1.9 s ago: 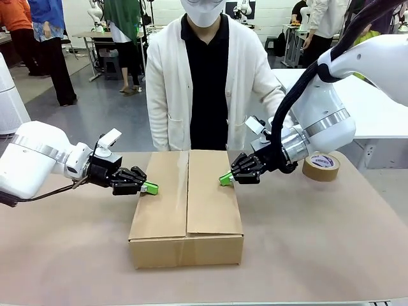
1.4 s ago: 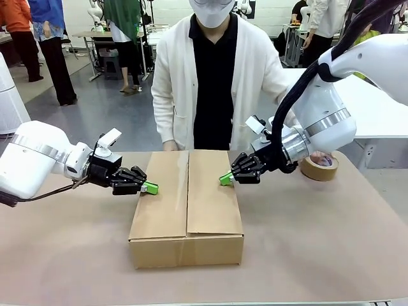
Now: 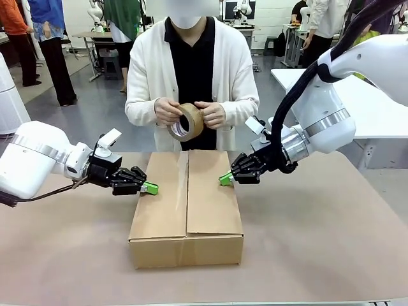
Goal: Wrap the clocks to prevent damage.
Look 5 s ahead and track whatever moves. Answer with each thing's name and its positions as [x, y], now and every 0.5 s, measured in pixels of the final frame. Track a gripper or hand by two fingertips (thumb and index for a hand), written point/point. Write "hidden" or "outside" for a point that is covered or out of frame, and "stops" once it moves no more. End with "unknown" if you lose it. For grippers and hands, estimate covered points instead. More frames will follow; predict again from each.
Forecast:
brown packing tape roll: [186, 122] [188, 124] [189, 131] [188, 146] [188, 159] [182, 170] [185, 170] [184, 169] [184, 162] [185, 155] [184, 147]
hand on the left: [179, 105]/[182, 113] [184, 103]/[183, 114] [187, 118]/[187, 128] [186, 146]/[189, 154] [181, 180]/[185, 189] [180, 213]/[183, 222] [184, 229]/[187, 240] [186, 235]/[188, 249] [193, 230]/[190, 248] [201, 226]/[193, 247] [204, 224]/[194, 247]
hand on the right: [194, 103]/[201, 112] [191, 103]/[194, 114] [190, 109]/[196, 123] [187, 123]/[197, 137] [185, 139]/[198, 152] [180, 147]/[192, 160] [185, 151]/[194, 162] [184, 151]/[193, 162] [184, 143]/[193, 154] [184, 135]/[193, 146] [183, 126]/[191, 138]

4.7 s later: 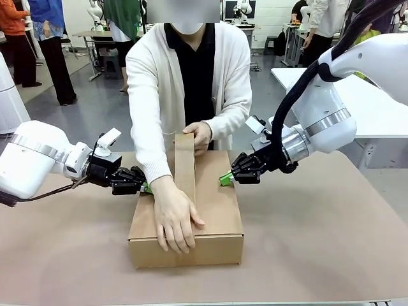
brown packing tape roll: [185, 152] [183, 143] [183, 138] [184, 145] [186, 152] [188, 151] [189, 149] [243, 150] [307, 157] [326, 164] [326, 164]
hand on the left: [204, 224]/[194, 247] [204, 223]/[194, 247] [205, 222]/[195, 246] [207, 217]/[195, 242] [209, 212]/[195, 237] [205, 189]/[198, 208] [199, 160]/[201, 173] [195, 151]/[201, 159] [192, 153]/[198, 160] [184, 147]/[184, 153] [172, 138]/[168, 143]
hand on the right: [184, 131]/[193, 143] [182, 123]/[191, 135] [182, 119]/[190, 130] [184, 131]/[192, 140] [187, 144]/[195, 149] [188, 145]/[196, 149] [190, 142]/[197, 147] [239, 142]/[248, 149] [299, 148]/[313, 154] [288, 157]/[299, 162] [245, 156]/[249, 164]

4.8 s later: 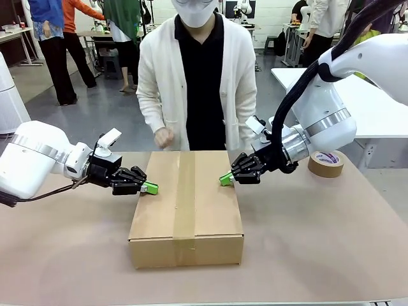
brown cardboard box: [187, 209] [187, 209] [187, 209] [187, 209] [186, 206] [198, 186] [229, 149] [263, 125] [296, 101] [328, 93] [351, 92]
hand on the left: [172, 138]/[168, 143] outside outside [151, 156]/[145, 171] [150, 155]/[143, 177] [162, 135]/[155, 157] [182, 113]/[182, 132] [219, 97]/[222, 110] [257, 81]/[262, 87] [287, 75]/[295, 78] [309, 76]/[316, 79]
hand on the right: [245, 156]/[249, 164] outside outside [231, 154]/[238, 172] [229, 155]/[237, 180] [224, 133]/[235, 154] [233, 107]/[244, 122] [252, 98]/[264, 113] [270, 88]/[285, 104] [296, 88]/[312, 99] [317, 91]/[333, 99]
robot's left gripper: [158, 191]/[158, 191] [156, 190]/[156, 190] [124, 149]/[124, 149] [87, 118]/[87, 118] [86, 119]/[86, 119] [86, 118]/[86, 118] [86, 118]/[86, 118] [77, 118]/[85, 109] [69, 121]/[85, 106] [65, 122]/[84, 104] [63, 121]/[82, 104]
robot's right gripper: [221, 182]/[221, 182] [222, 181]/[222, 182] [254, 145]/[254, 145] [287, 103]/[287, 103] [286, 104]/[286, 104] [287, 104]/[287, 104] [287, 104]/[287, 104] [287, 99]/[292, 105] [286, 100]/[292, 109] [286, 99]/[297, 112] [287, 100]/[298, 113]

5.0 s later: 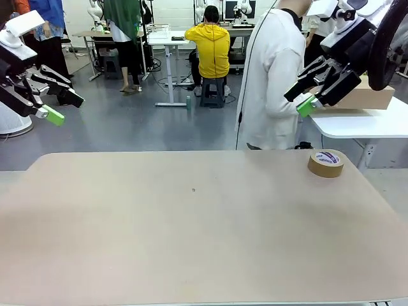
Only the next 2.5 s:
brown cardboard box: [351, 92] [356, 97] stops
hand on the left: [309, 76]/[316, 79] [316, 81]/[323, 84] stops
hand on the right: [317, 91]/[333, 99] [328, 95]/[344, 104] [333, 95]/[347, 104] stops
robot's left gripper: [63, 121]/[82, 104] [62, 117]/[79, 101] [35, 109]/[41, 96] [26, 103]/[29, 91] stops
robot's right gripper: [287, 100]/[298, 113] [290, 101]/[302, 114] [322, 83]/[330, 98] [333, 85]/[340, 102] [336, 82]/[344, 99] [336, 83]/[344, 99]

